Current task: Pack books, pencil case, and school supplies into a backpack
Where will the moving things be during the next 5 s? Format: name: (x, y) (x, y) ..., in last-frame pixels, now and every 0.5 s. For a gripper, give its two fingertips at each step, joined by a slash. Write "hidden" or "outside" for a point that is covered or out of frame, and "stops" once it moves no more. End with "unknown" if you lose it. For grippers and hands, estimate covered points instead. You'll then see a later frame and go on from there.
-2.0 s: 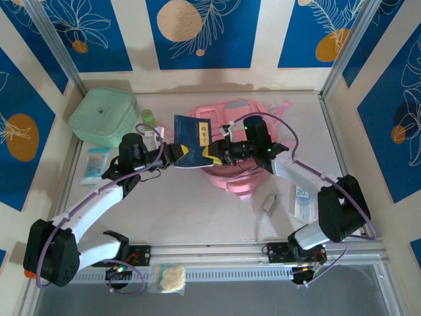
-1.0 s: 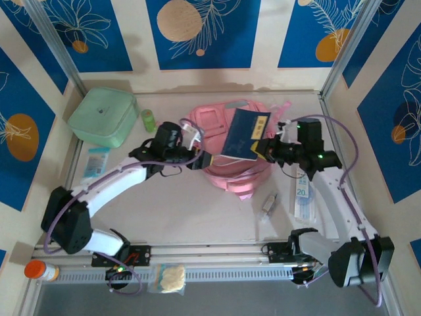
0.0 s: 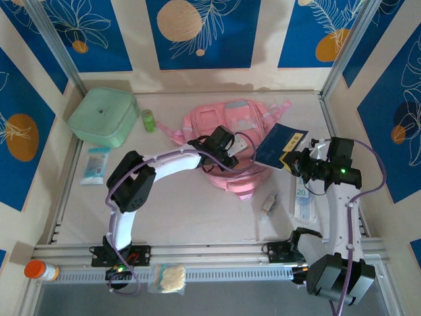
dark blue notebook: (280, 147) (281, 147) (276, 153) (252, 164) (230, 157) (226, 156) (226, 155) (224, 146) hidden hidden hidden
pink backpack: (232, 145) (231, 143) (230, 146) (226, 148) (223, 149) (223, 150) stops
left gripper: (236, 162)/(232, 168) (233, 159)/(232, 161) (228, 144)/(227, 146) (225, 139)/(223, 141) (222, 138)/(221, 140) (221, 138)/(220, 140) (220, 138)/(219, 140) (220, 138)/(219, 140) (221, 144)/(220, 146) (217, 149)/(213, 156) (184, 153)/(181, 161)
right gripper: (280, 159)/(281, 161) (280, 159)/(281, 162) (277, 165)/(278, 167) (256, 174)/(258, 176) (236, 164)/(238, 167) (233, 163)/(234, 166) (234, 164)/(235, 167) (230, 157)/(231, 163) (247, 167)/(248, 176) (245, 172)/(246, 182) (221, 179)/(223, 189)

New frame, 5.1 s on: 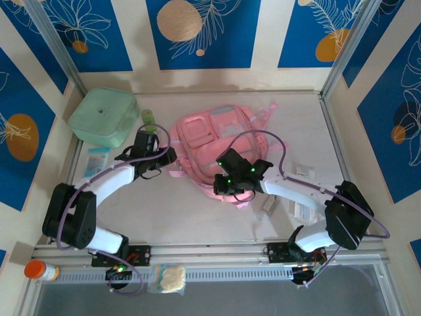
pink backpack: (220, 151) (220, 151) (224, 150) (226, 150) (226, 145) (223, 140) stops
left gripper: (176, 153)/(173, 162) (182, 153)/(178, 163) (184, 152)/(180, 158) (186, 155)/(184, 158) (190, 161)/(188, 164) (194, 166)/(192, 169) (194, 166)/(192, 169) (194, 166)/(192, 169) (194, 166)/(192, 169) (193, 164)/(191, 170) (197, 163)/(194, 172)
right gripper: (216, 180)/(217, 191) (215, 181)/(216, 192) (214, 184)/(215, 190) (219, 181)/(220, 185) (227, 172)/(227, 176) (219, 171)/(220, 177) (200, 176)/(202, 185) (192, 169)/(195, 177) (194, 169)/(197, 176) (195, 171)/(197, 174) (199, 172)/(201, 175)

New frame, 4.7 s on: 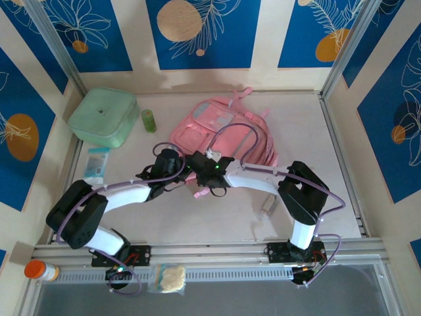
left gripper: (193, 163)/(191, 171) (199, 163)/(195, 173) (200, 163)/(196, 171) (199, 165)/(197, 168) (198, 163)/(196, 166) (198, 163)/(196, 166) stops
right gripper: (195, 171)/(197, 174) (202, 172)/(203, 175) (203, 172)/(204, 175) (197, 172)/(200, 177) (195, 170)/(198, 177) (195, 170)/(198, 176) (198, 171)/(201, 176) (206, 175)/(209, 180) (205, 172)/(208, 178) (203, 172)/(205, 176) (203, 172)/(205, 176)

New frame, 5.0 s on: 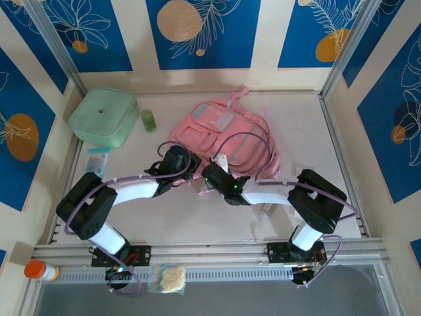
pink backpack: (226, 139) (224, 139) (222, 138) (223, 139) (221, 138) (221, 138) (221, 138) (219, 137) (215, 134) stops
left gripper: (201, 161)/(199, 164) (197, 160)/(195, 162) (194, 159)/(192, 161) (196, 159)/(194, 162) (196, 159)/(194, 161) (197, 158)/(195, 161) (195, 157)/(193, 160) (191, 155)/(189, 158) (188, 149)/(186, 151) stops
right gripper: (203, 172)/(205, 176) (209, 175)/(211, 179) (212, 177)/(214, 182) (203, 174)/(205, 180) (205, 172)/(206, 176) (210, 171)/(212, 174) (223, 173)/(224, 176) (234, 174)/(236, 177) (238, 174)/(238, 179) (228, 169)/(229, 177) (225, 169)/(225, 175)

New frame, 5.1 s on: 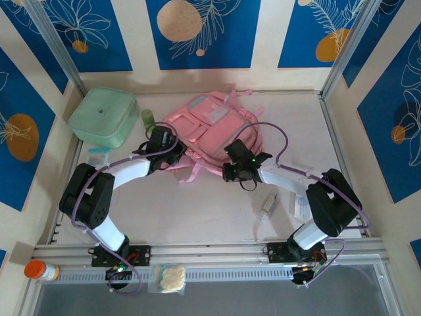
pink backpack: (213, 134) (213, 134) (212, 134) (210, 134) (209, 135) (205, 138) (200, 140) (201, 141) (201, 141) (194, 142) (191, 142)
small green bottle: (149, 120) (149, 120) (149, 120) (149, 120) (149, 120) (147, 119) (145, 118) (145, 117) (145, 117) (149, 108) (152, 104)
left gripper: (187, 149)/(185, 151) (186, 148)/(183, 154) (185, 151)/(177, 162) (202, 160)/(194, 173) (209, 167)/(205, 175) (193, 166)/(191, 169) (177, 162)/(174, 166) (181, 164)/(176, 171) (190, 172)/(185, 179) (163, 169)/(161, 173) (173, 167)/(169, 174)
right gripper: (224, 169)/(225, 175) (224, 171)/(225, 175) (222, 171)/(222, 174) (219, 172)/(220, 175) (222, 173)/(223, 176) (222, 174)/(223, 177) (213, 176)/(214, 179) (205, 176)/(206, 179) stops

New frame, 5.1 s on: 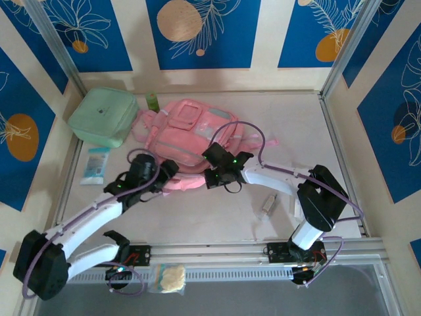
pink backpack: (191, 142) (192, 142) (188, 141) (183, 141) (181, 142) (181, 142) (181, 142) (186, 141) (193, 139) (197, 137) (197, 137)
small green bottle: (153, 103) (153, 103) (156, 100) (159, 97) (159, 97) (159, 97) (159, 97) (168, 94) (189, 89) (209, 85) (209, 85)
left gripper: (178, 167)/(172, 175) (188, 175)/(185, 180) (175, 177)/(174, 180) (166, 170)/(163, 177) (180, 167)/(175, 176) (191, 170)/(186, 177) (192, 172)/(190, 177) (194, 171)/(192, 175) (203, 166)/(201, 172) (215, 158)/(212, 167) (224, 153)/(221, 161)
right gripper: (205, 174)/(206, 178) (209, 174)/(209, 177) (215, 163)/(215, 167) (215, 148)/(217, 156) (212, 141)/(220, 150) (211, 140)/(223, 149) (212, 142)/(221, 148) (218, 144)/(223, 148) (223, 145)/(226, 149) stops

